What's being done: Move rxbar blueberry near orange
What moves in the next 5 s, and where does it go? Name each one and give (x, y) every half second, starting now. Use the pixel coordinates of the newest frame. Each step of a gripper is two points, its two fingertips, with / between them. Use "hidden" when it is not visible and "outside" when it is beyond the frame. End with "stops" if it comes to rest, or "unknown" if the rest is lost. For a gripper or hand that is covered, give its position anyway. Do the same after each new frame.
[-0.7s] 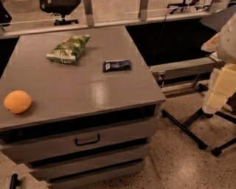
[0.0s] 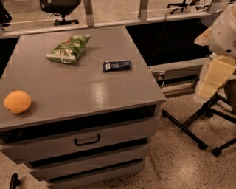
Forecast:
dark blue RXBAR blueberry bar: (117, 66) (117, 66) (117, 66) (117, 66) (117, 66) (117, 66) (117, 65) (117, 63) (110, 58) (96, 54) (83, 58)
robot gripper with yellow fingers: (198, 101)/(195, 42) (178, 86)/(177, 36) (159, 70)/(159, 31) (142, 60)/(143, 30) (130, 65)/(132, 40) (121, 70)/(123, 52) (120, 69)/(120, 57) (119, 67)/(120, 57) (113, 62)/(113, 52) (100, 58)/(99, 46) (88, 61)/(85, 49)

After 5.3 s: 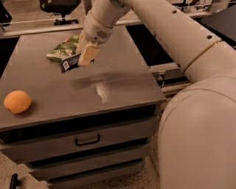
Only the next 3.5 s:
dark blue RXBAR blueberry bar: (76, 62) (68, 70) (59, 79) (54, 84) (49, 88) (48, 89) (49, 91) (50, 92)
robot gripper with yellow fingers: (82, 65)/(78, 53) (74, 73)/(69, 61) (66, 81)/(59, 70) (61, 86)/(54, 74) (56, 89)/(49, 78) (55, 90)/(49, 79) (58, 93)/(46, 76) (61, 96)/(44, 72)

